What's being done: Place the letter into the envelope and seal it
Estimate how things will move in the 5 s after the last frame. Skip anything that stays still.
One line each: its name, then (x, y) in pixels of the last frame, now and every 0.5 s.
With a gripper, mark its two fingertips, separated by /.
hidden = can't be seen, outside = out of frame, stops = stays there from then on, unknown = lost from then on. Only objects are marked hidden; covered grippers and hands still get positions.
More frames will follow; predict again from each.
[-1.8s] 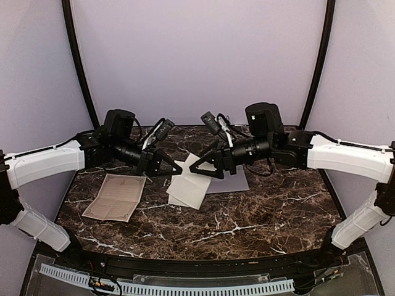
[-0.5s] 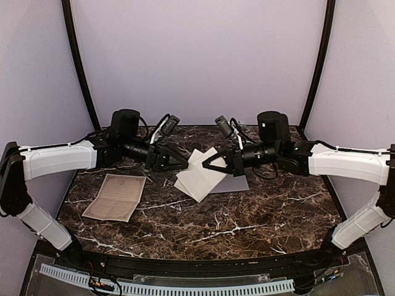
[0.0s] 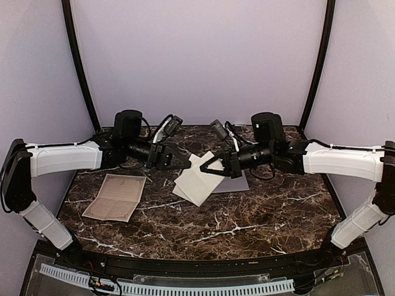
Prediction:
folded cream letter: (199, 179) (200, 179) (200, 180) (200, 180) (200, 179) (201, 179) (201, 181) (200, 182) (199, 183) (197, 185) (196, 187)
robot's right gripper: (201, 169)/(201, 169) (200, 168)/(200, 168) (209, 151)/(212, 147) (209, 155)/(210, 153) (207, 158)/(207, 158) (208, 159)/(208, 159) (208, 161)/(208, 161) (205, 162)/(205, 162) (204, 163)/(204, 163) (200, 165)/(200, 165) (199, 166)/(199, 166)

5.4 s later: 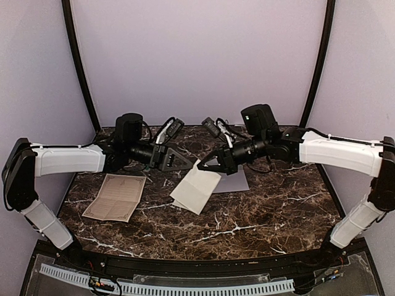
folded cream letter: (196, 187) (196, 188) (196, 191) (198, 198) (187, 212) (187, 210) (186, 208) (184, 202) (183, 190) (181, 177) (180, 171)
robot's left gripper: (192, 167)/(192, 167) (193, 168)/(193, 168) (193, 169)/(193, 169) (193, 165)/(193, 165) (191, 170)/(192, 170) (163, 201)/(172, 198) (165, 203)/(175, 199) (165, 199)/(175, 196) (157, 144)/(168, 146) (172, 153)/(186, 162) (174, 155)/(187, 164)
robot's right gripper: (198, 167)/(198, 167) (197, 168)/(197, 168) (197, 169)/(197, 169) (195, 169)/(197, 167) (207, 164)/(216, 157) (199, 191)/(212, 192) (190, 197)/(198, 199) (187, 194)/(187, 194) (191, 155)/(191, 155) (189, 160)/(189, 160) (189, 160)/(189, 160)

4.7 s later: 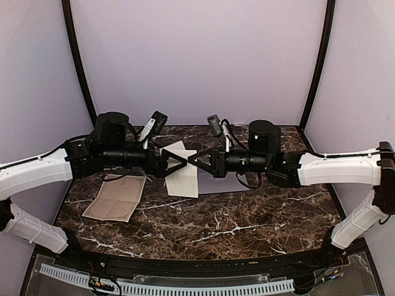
robot's left gripper: (172, 153)/(186, 163) (177, 157)/(188, 167) (182, 162)/(189, 169) (184, 165)/(188, 171) (185, 174)/(187, 178) (186, 177)/(186, 177) (185, 176)/(185, 176) (186, 177)/(186, 177) (171, 159)/(173, 167) (172, 154)/(171, 158) (171, 157)/(171, 157)
robot's right gripper: (189, 160)/(189, 160) (188, 159)/(188, 159) (184, 159)/(184, 159) (184, 159)/(184, 159) (184, 159)/(184, 159) (184, 160)/(184, 160) (185, 159)/(195, 154) (180, 162)/(181, 160) (185, 155)/(185, 155) (185, 160)/(185, 160) (185, 159)/(186, 159)

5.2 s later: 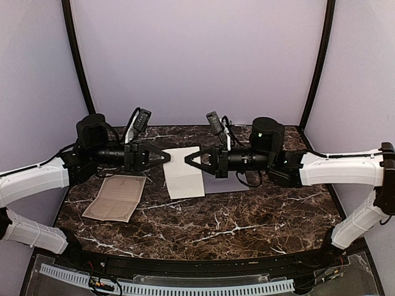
folded cream letter: (184, 173) (185, 173) (186, 166) (186, 164) (187, 165) (188, 165) (188, 167) (189, 169) (188, 172) stops
robot's left gripper: (170, 156)/(169, 158) (169, 156)/(169, 157) (172, 170)/(172, 170) (174, 177)/(174, 177) (174, 183)/(173, 183) (175, 177)/(172, 181) (177, 164)/(177, 164) (176, 160)/(176, 161) (175, 157)/(174, 158) (174, 154)/(174, 155) (174, 153)/(173, 153)
robot's right gripper: (186, 159)/(186, 159) (187, 159)/(187, 159) (190, 151)/(190, 151) (191, 148)/(191, 148) (195, 144)/(195, 144) (195, 146)/(195, 146) (192, 153)/(192, 153) (192, 156)/(192, 156) (191, 159)/(191, 159) (191, 162)/(191, 161) (191, 162)/(191, 162)

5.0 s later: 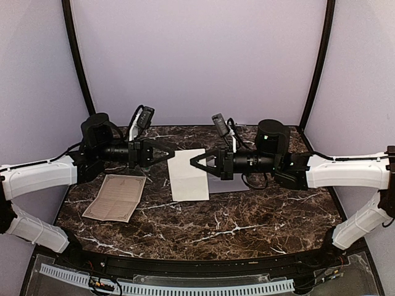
folded cream letter: (188, 175) (190, 168) (190, 164) (194, 161) (239, 145) (262, 147) (257, 151) (256, 153) (255, 157) (243, 164) (232, 165)
grey envelope: (219, 178) (219, 178) (219, 178) (219, 178) (219, 178) (219, 178) (219, 178) (221, 182) (208, 189) (201, 204) (202, 212)
robot's left gripper: (174, 153)/(173, 153) (174, 165)/(173, 166) (177, 176)/(176, 177) (176, 182)/(176, 182) (192, 158)/(197, 162) (205, 159)/(217, 165) (209, 158)/(221, 163) (216, 164)/(217, 164) (199, 172)/(199, 172) (181, 184)/(181, 184) (161, 187)/(179, 178)
robot's right gripper: (191, 162)/(191, 162) (194, 154)/(194, 154) (194, 150)/(194, 150) (197, 147)/(197, 146) (243, 126)/(244, 126) (265, 135)/(265, 135) (260, 140)/(260, 140) (259, 142)/(259, 142) (261, 143)/(262, 143) (246, 152)/(246, 152) (236, 153)/(236, 153)

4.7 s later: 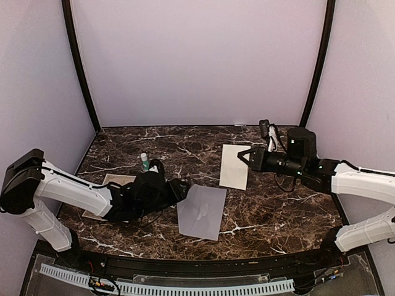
folded cream letter: (235, 167) (229, 164) (222, 174) (216, 185) (201, 163) (191, 129) (191, 131) (193, 147) (193, 172) (189, 189) (181, 202)
robot's left gripper: (176, 191)/(188, 184) (163, 157)/(179, 154) (199, 165)/(204, 174) (202, 182)/(202, 184) (187, 155)/(187, 155) (174, 127)/(174, 127) (174, 132)/(174, 132) (164, 130)/(176, 138) (186, 168)/(188, 177) (188, 177)/(188, 180) (182, 190)/(182, 190)
robot's right gripper: (239, 154)/(239, 154) (231, 152)/(231, 152) (216, 174)/(216, 174) (210, 178)/(210, 178) (219, 157)/(228, 151) (206, 147)/(213, 143) (204, 135)/(204, 135) (204, 140)/(204, 140) (202, 178)/(202, 178) (202, 181)/(202, 181) (205, 181)/(216, 170)

